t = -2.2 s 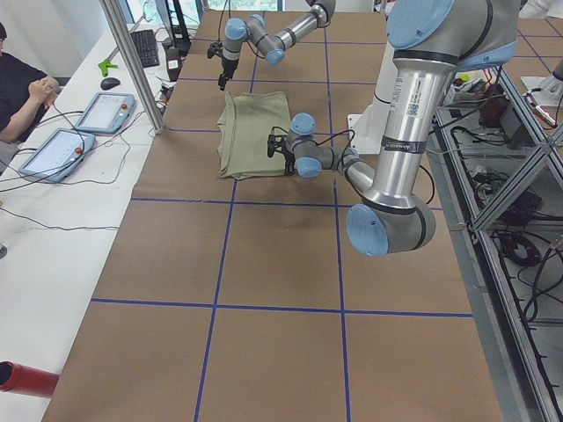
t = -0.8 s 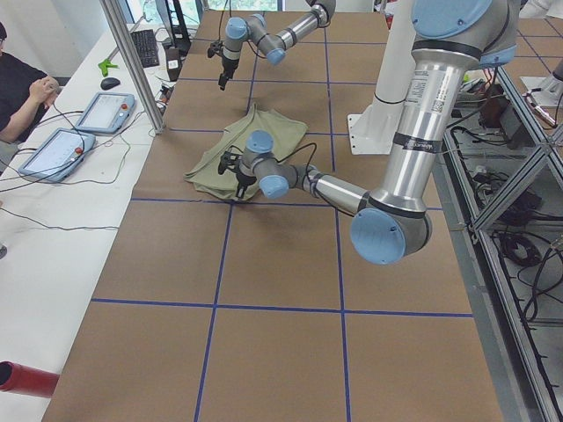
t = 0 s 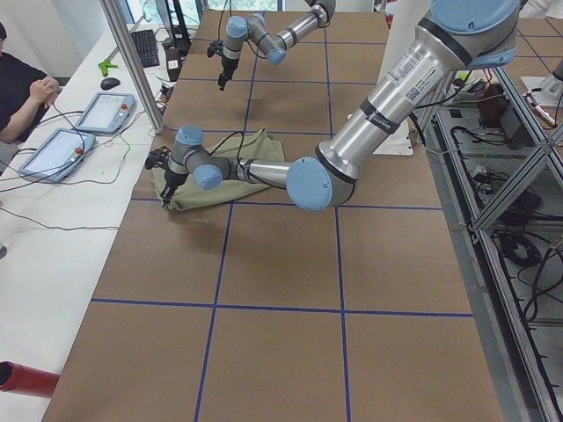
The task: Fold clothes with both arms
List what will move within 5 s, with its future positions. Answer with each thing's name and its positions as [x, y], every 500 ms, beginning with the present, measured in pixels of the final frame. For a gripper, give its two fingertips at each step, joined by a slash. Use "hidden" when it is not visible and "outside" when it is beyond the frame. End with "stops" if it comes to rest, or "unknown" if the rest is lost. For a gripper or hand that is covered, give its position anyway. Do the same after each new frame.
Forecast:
olive green shirt: [220, 174] [220, 174] [220, 175] [220, 175] [220, 175] [220, 175] [220, 175] [223, 173] [233, 165] [241, 155] [249, 144]
robot's left gripper: [165, 201]/[166, 200] [167, 200]/[177, 184] [170, 202]/[181, 184] stops
robot's right gripper: [221, 91]/[229, 81] [220, 107]/[227, 97] [223, 130]/[229, 119] [223, 140]/[227, 131] [225, 143]/[228, 134] [226, 144]/[229, 135] [227, 142]/[228, 139] [227, 139]/[227, 139] [245, 130]/[246, 130] [259, 112]/[259, 112] [272, 104]/[272, 104]

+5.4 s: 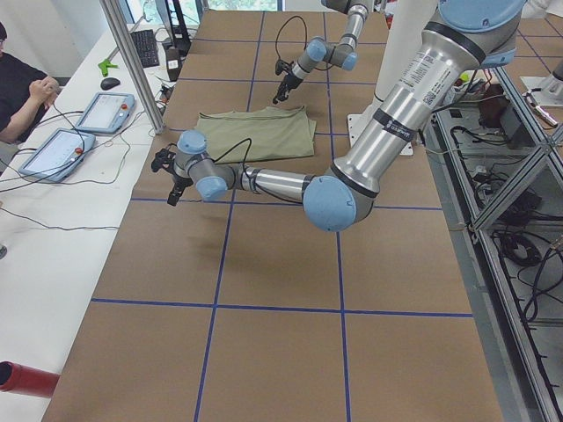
robot's left gripper: [173, 204]/[185, 186] [174, 204]/[185, 187] [175, 206]/[186, 188] [176, 208]/[187, 190] [176, 208]/[187, 190] [176, 208]/[187, 190] [176, 207]/[187, 189] [176, 207]/[187, 189] [183, 197]/[193, 178] [225, 169]/[229, 148] [280, 150]/[277, 129]
robot's right gripper: [273, 104]/[273, 102] [272, 106]/[273, 96] [283, 114]/[280, 100] [288, 118]/[284, 104] [293, 118]/[287, 104] [293, 114]/[287, 100] [287, 101]/[281, 86] [287, 93]/[280, 78] [279, 88]/[274, 74] [271, 88]/[269, 78] [269, 88]/[270, 81]

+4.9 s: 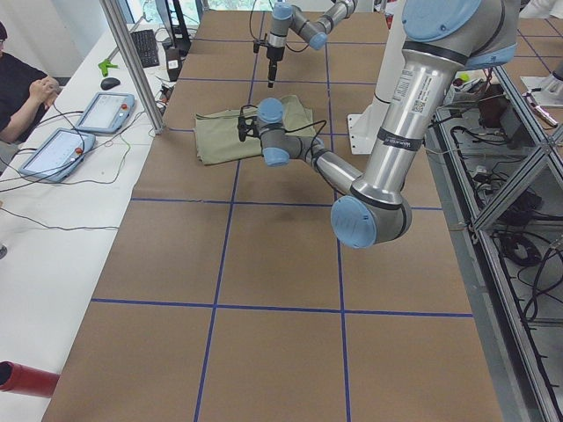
robot's left gripper: [269, 151]/[267, 130] [302, 149]/[297, 131] [311, 145]/[305, 129] [312, 144]/[306, 128] [312, 143]/[307, 128] [314, 142]/[309, 129] [313, 139]/[311, 133] [311, 136]/[311, 135] stops
robot's right gripper: [269, 88]/[269, 81] [268, 87]/[269, 81] [268, 87]/[269, 81] [269, 87]/[270, 81] [269, 87]/[270, 81] [269, 87]/[270, 81] [269, 88]/[271, 81] [277, 90]/[283, 85] [297, 99]/[307, 93] [294, 105]/[303, 98] [286, 106]/[295, 97]

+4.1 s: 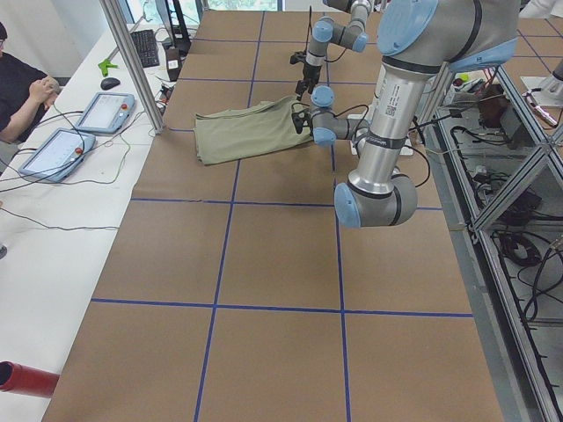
olive green shirt: [254, 131] [254, 131] [254, 131] [254, 131] [254, 131] [254, 131] [255, 130] [255, 130] [260, 129] [266, 129] [270, 128]
robot's left gripper: [312, 135]/[311, 134] [312, 133]/[312, 133] [312, 133]/[312, 132] [312, 132]/[312, 132] [312, 132]/[312, 131] [312, 131]/[312, 131] [313, 130]/[313, 129] [315, 126]/[315, 126] [329, 108]/[329, 107] [311, 105]/[311, 105] [269, 120]/[269, 120]
robot's right gripper: [298, 100]/[308, 94] [292, 105]/[301, 97] [286, 106]/[295, 97] [287, 109]/[296, 100] [286, 110]/[295, 102] [287, 111]/[292, 107] [289, 109]/[291, 108] [294, 102]/[295, 102] [318, 86]/[319, 85] [307, 83]/[308, 82] [272, 94]/[273, 93]

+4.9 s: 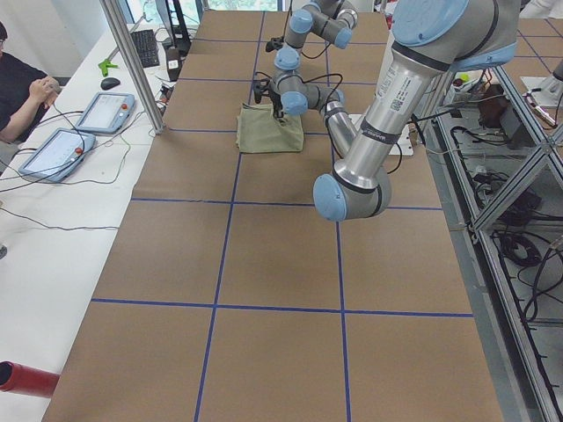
olive green shirt: [270, 128] [269, 128] [267, 127] [266, 127] [265, 127] [263, 126] stops
robot's left gripper: [278, 115]/[278, 114] [256, 136]/[256, 136] [253, 142]/[253, 139] [242, 148]/[244, 130] [235, 155]/[240, 137] [235, 155]/[240, 137] [235, 155]/[240, 137] [236, 154]/[240, 135] [251, 146]/[252, 127] [257, 140]/[257, 123] [262, 143]/[262, 128]
robot's right gripper: [281, 88]/[282, 87] [256, 109]/[257, 108] [249, 113]/[252, 110] [243, 108]/[252, 99] [265, 122]/[269, 110] [264, 124]/[265, 111] [242, 115]/[245, 101] [224, 105]/[229, 91] [216, 94]/[220, 80] stops

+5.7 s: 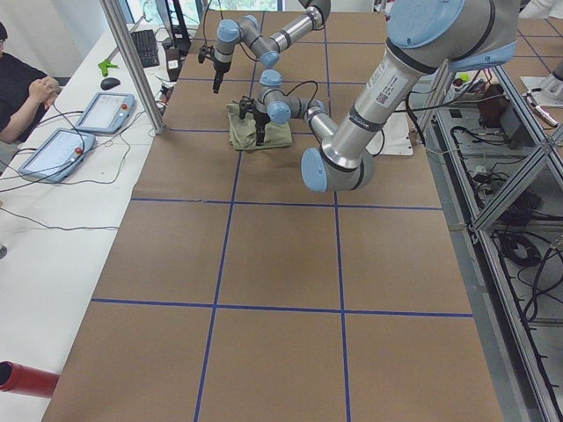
robot's left gripper: [255, 146]/[255, 132] [229, 154]/[226, 141] [208, 154]/[207, 138] [207, 156]/[208, 139] [207, 156]/[208, 140] [207, 157]/[209, 141] [208, 159]/[209, 142] [209, 158]/[210, 141] [211, 155]/[213, 137] [206, 161]/[214, 144] [174, 200]/[193, 184]
robot's right gripper: [215, 93]/[220, 80] [216, 93]/[220, 80] [227, 101]/[231, 89] [245, 116]/[250, 105] [246, 117]/[252, 110] [247, 117]/[251, 113] [242, 111]/[242, 111] [228, 110]/[228, 110] [220, 106]/[225, 99] [218, 78]/[222, 66] [231, 36]/[230, 26]

